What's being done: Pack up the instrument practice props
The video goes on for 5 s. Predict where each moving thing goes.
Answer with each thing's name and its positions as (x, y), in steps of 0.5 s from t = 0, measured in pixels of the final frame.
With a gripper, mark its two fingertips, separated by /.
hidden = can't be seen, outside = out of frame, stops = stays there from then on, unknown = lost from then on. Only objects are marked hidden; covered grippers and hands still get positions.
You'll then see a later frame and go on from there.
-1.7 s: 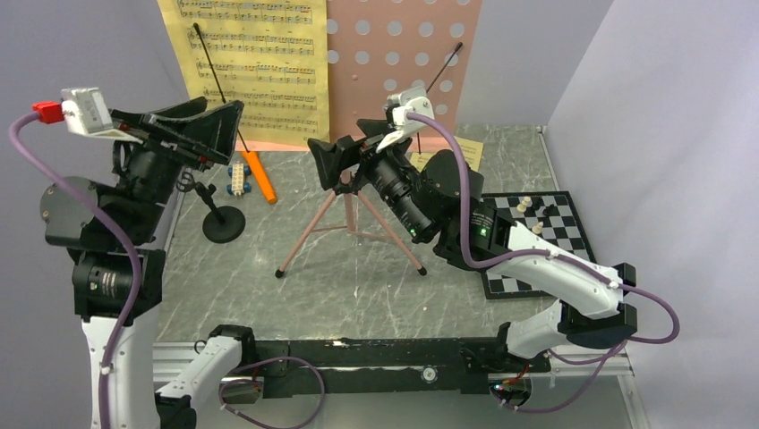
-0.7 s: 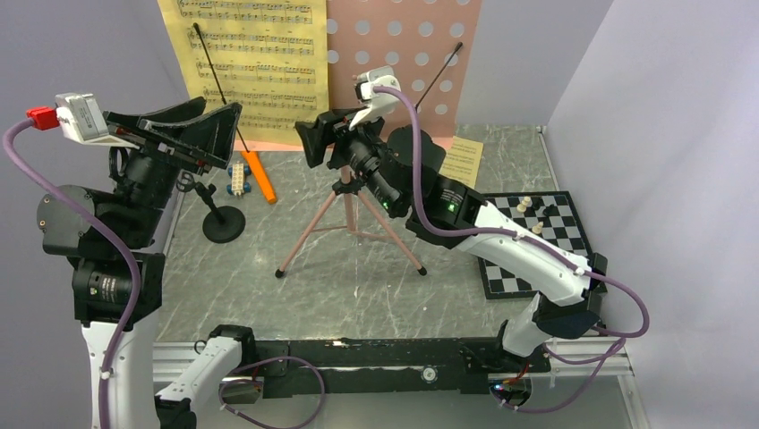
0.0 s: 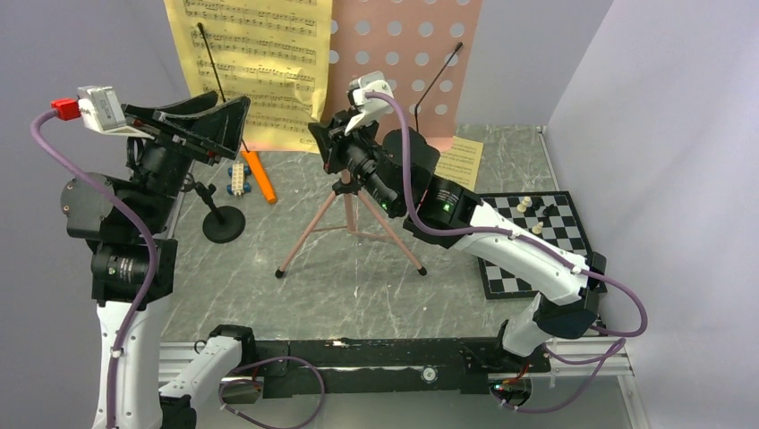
yellow sheet music page: (253, 58) (256, 58) (258, 58) (254, 58) (248, 58) (245, 55) (245, 52) (310, 42) (364, 91) (361, 187) (393, 197)
robot's left gripper: (215, 91)/(245, 94) (222, 83)/(239, 85) (227, 80)/(231, 80) (220, 82)/(230, 83) (214, 84)/(228, 87) (229, 86)/(232, 87) (232, 93)/(232, 93) (231, 94)/(231, 94) (228, 93)/(230, 93) (208, 105)/(245, 111) (202, 151)/(238, 151)
robot's right gripper: (311, 123)/(312, 123) (314, 123)/(315, 122) (315, 123)/(315, 123) (315, 124)/(315, 124) (316, 121)/(316, 120) (315, 120)/(315, 120) (315, 121)/(315, 121) (352, 106)/(352, 105) (433, 147)/(433, 147) (411, 256)/(411, 256) (450, 237)/(450, 237)

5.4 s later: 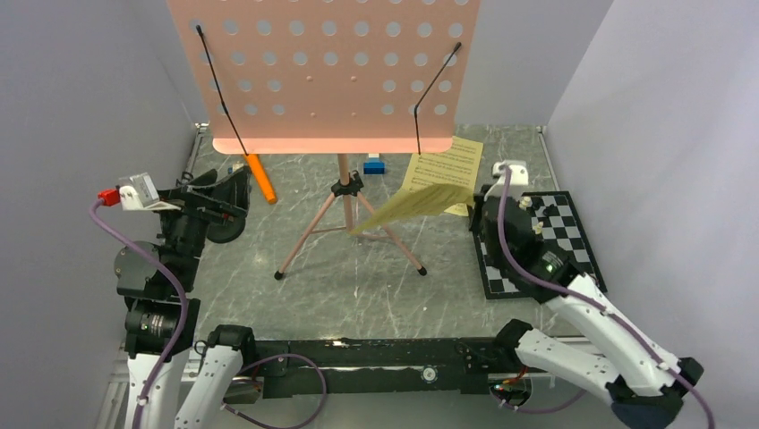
yellow sheet music page: (415, 204) (452, 150) (441, 150) (447, 160) (443, 165) stops
robot's left gripper: (214, 169)/(245, 165) (224, 182)/(252, 177) (234, 191)/(261, 186) (237, 193)/(265, 189) (237, 194)/(266, 191) (238, 198)/(267, 193) (255, 202)/(282, 194) (282, 212)/(306, 213) (298, 218)/(323, 223) (296, 224)/(321, 226) (297, 232)/(319, 232)
robot's right gripper: (480, 199)/(480, 199) (471, 156)/(471, 157) (454, 179)/(454, 179) (457, 186)/(457, 186) (453, 190)/(459, 196) (464, 163)/(479, 177) (428, 175)/(449, 180) (396, 236)/(419, 230) (390, 249)/(409, 240) (395, 250)/(404, 246) (389, 265)/(395, 262)

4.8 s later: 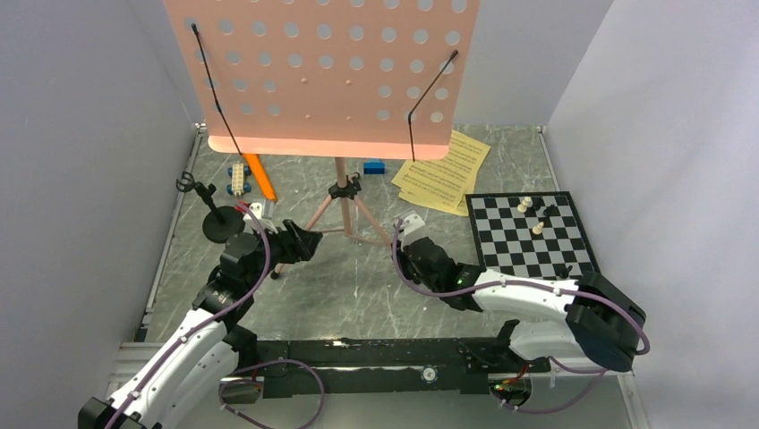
pink tripod music stand: (328, 98) (324, 108) (326, 106) (316, 105) (306, 108) (305, 109) (307, 107) (305, 106) (300, 108) stops
robot's left gripper: (298, 233)/(320, 233) (298, 231)/(318, 230) (304, 219)/(322, 219) (290, 213)/(313, 211) (278, 206)/(307, 205) (297, 181)/(323, 188) (311, 149)/(331, 157) (318, 153)/(325, 156) (318, 155)/(324, 159) (315, 157)/(322, 161) (315, 161)/(321, 165)
robot's right gripper: (392, 257)/(399, 253) (384, 276)/(389, 273) (379, 276)/(383, 273) (365, 273)/(370, 270) (353, 297)/(373, 279) (379, 246)/(399, 241) (369, 218)/(381, 219) (351, 198)/(361, 197) (332, 189)/(339, 187) (331, 192)/(332, 192) (330, 198)/(331, 198)

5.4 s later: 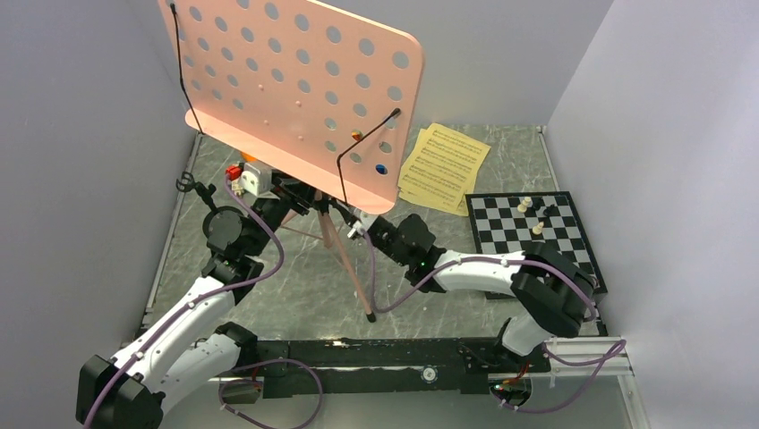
robot's right gripper: (331, 201)/(331, 201) (339, 229)/(339, 229) (339, 219)/(361, 198) (337, 218)/(348, 206) (329, 212)/(336, 203) (327, 212)/(327, 210) (327, 206)/(328, 205) (330, 207)/(334, 200) (354, 218)/(383, 194) (346, 212)/(363, 215) (327, 195)/(333, 204)

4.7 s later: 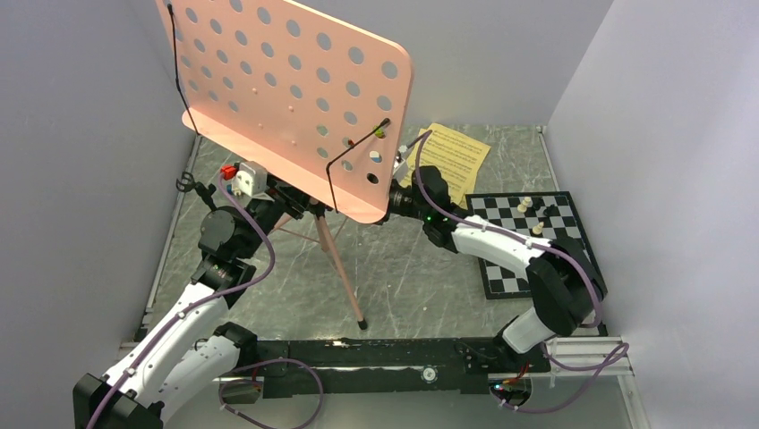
pink tripod music stand: (289, 109) (289, 109) (289, 110) (288, 110) (286, 108) (283, 107) (282, 107) (280, 108) (277, 112) (272, 116) (265, 121)
robot's left gripper: (313, 168)/(319, 171) (313, 168)/(319, 171) (312, 168)/(318, 172) (312, 169)/(318, 172) (312, 169)/(318, 172) (310, 168)/(317, 172) (308, 168)/(314, 171) (307, 169)/(313, 172) (305, 175)/(311, 177) (301, 181)/(307, 183) (301, 182)/(307, 184)
robot's right gripper: (336, 202)/(346, 211) (324, 200)/(327, 206) (324, 201)/(327, 205) (326, 208)/(330, 213) (326, 211)/(327, 212) (326, 209)/(327, 208) (326, 204)/(326, 203) (341, 214)/(363, 195) (351, 208)/(371, 195) (317, 201)/(331, 196) (320, 204)/(324, 202)

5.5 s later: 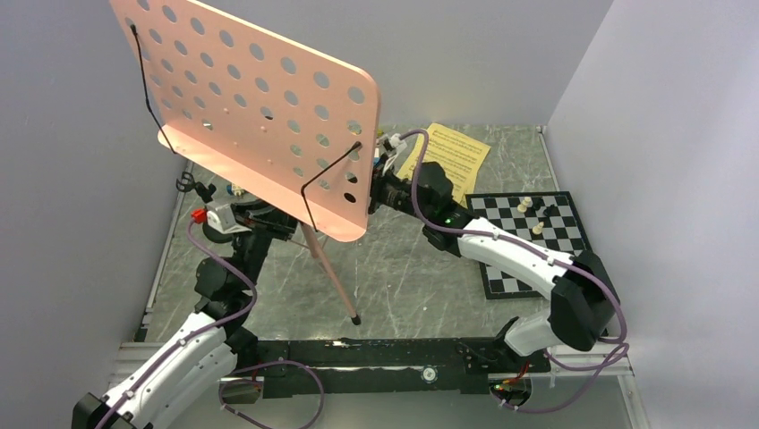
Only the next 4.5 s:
pink tripod music stand: (257, 127) (285, 114) (291, 111) (291, 111) (291, 111) (289, 111) (289, 111) (339, 115) (354, 114) (350, 114)
robot's left gripper: (294, 187)/(303, 190) (299, 197)/(310, 199) (296, 226)/(308, 227) (291, 229)/(303, 229) (291, 229)/(303, 229) (291, 230)/(302, 230) (289, 231)/(302, 231) (281, 226)/(305, 227) (303, 208)/(331, 221) (325, 194)/(351, 215)
robot's right gripper: (327, 195)/(343, 183) (322, 186)/(339, 169) (315, 196)/(339, 173) (302, 162)/(327, 142) (293, 161)/(308, 148) (290, 164)/(301, 155) (291, 164)/(298, 158) (320, 164)/(326, 158) (331, 167)/(335, 160) (328, 169)/(331, 162)

